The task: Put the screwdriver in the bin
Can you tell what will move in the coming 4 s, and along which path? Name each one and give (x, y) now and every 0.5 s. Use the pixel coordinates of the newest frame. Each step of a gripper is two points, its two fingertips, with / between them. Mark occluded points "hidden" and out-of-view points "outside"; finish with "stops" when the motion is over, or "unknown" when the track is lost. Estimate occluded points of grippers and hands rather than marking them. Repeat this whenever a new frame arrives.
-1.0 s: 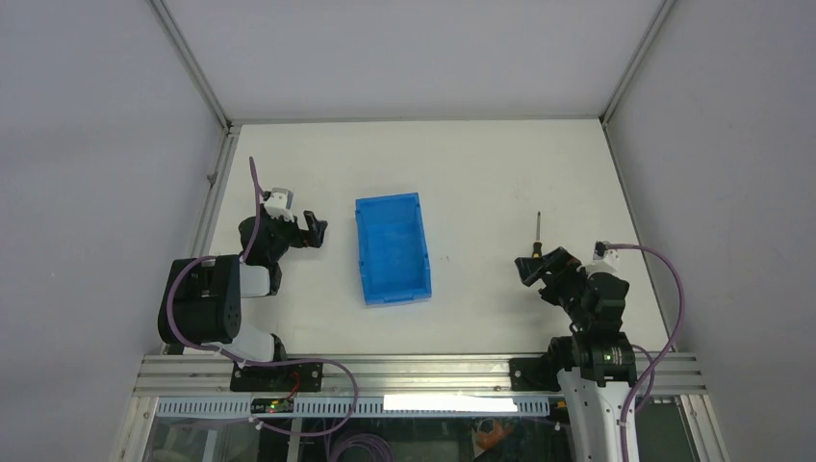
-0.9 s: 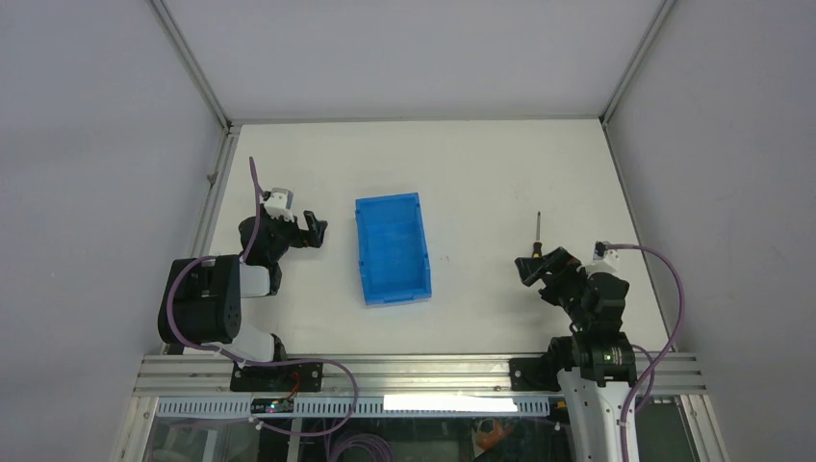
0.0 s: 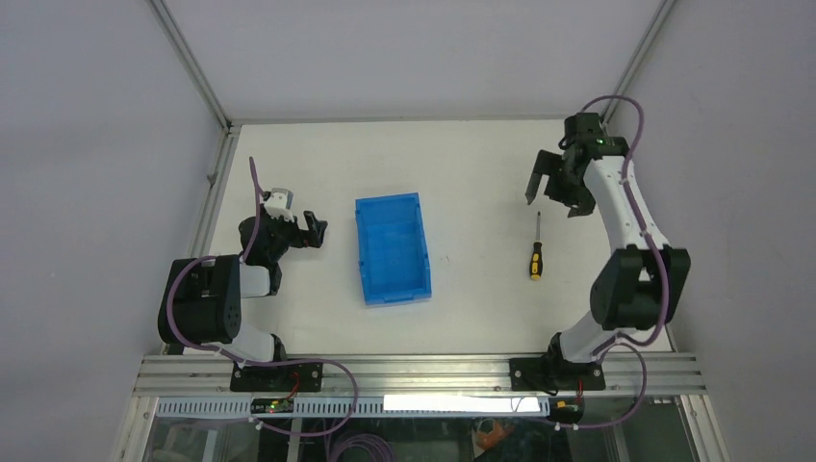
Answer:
black and yellow screwdriver: (537, 246) (537, 246) (530, 234) (500, 205) (395, 225) (395, 252) stops
robot's right gripper: (532, 202)/(569, 214) (529, 259)/(551, 264) (538, 240)/(543, 241) (511, 216)/(517, 216) (391, 233)/(398, 232) (401, 266)/(406, 264) (390, 260)/(406, 255) (380, 220)/(419, 208) (495, 230)/(534, 234)

